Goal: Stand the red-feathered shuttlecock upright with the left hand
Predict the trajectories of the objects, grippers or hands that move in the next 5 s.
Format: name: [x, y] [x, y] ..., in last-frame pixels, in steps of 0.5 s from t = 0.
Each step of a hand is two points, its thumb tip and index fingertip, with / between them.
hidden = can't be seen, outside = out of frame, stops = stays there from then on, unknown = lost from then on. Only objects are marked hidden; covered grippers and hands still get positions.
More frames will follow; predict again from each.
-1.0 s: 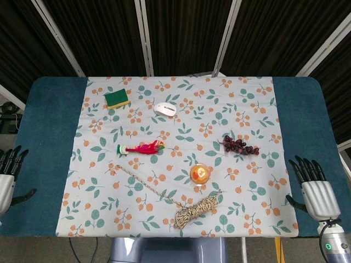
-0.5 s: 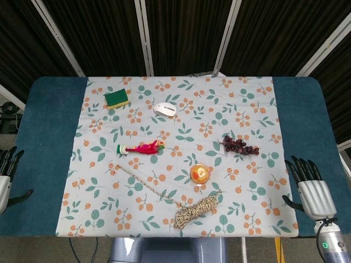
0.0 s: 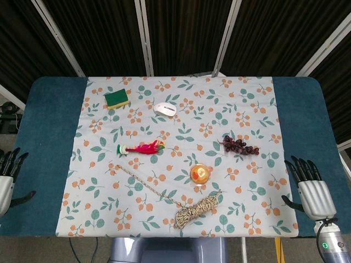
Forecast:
red-feathered shuttlecock: [141, 148] [141, 148] [141, 148] [141, 148] [141, 148] [141, 148] [141, 148] [143, 148] [142, 147] [138, 148] [132, 150]
left robot hand: [35, 192]/[27, 153] [60, 175]/[59, 150] [111, 159]/[113, 139] [138, 155]/[139, 141] [141, 153]/[143, 138] [142, 152]/[145, 141] [144, 152]/[148, 143] [145, 151]/[148, 146] [146, 151]/[148, 146] [142, 152]/[143, 147] [135, 153]/[134, 149]
right robot hand: [282, 196]/[285, 161] [281, 198]/[284, 163] [284, 198]/[288, 163] [286, 197]/[292, 163] stops

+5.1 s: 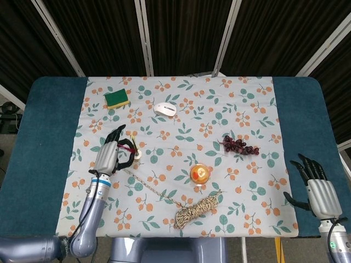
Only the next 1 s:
red-feathered shuttlecock: [131, 150] [143, 158] [141, 160]
left robot hand: [133, 153]/[133, 149] [144, 161]/[143, 157] [141, 163]/[139, 158]

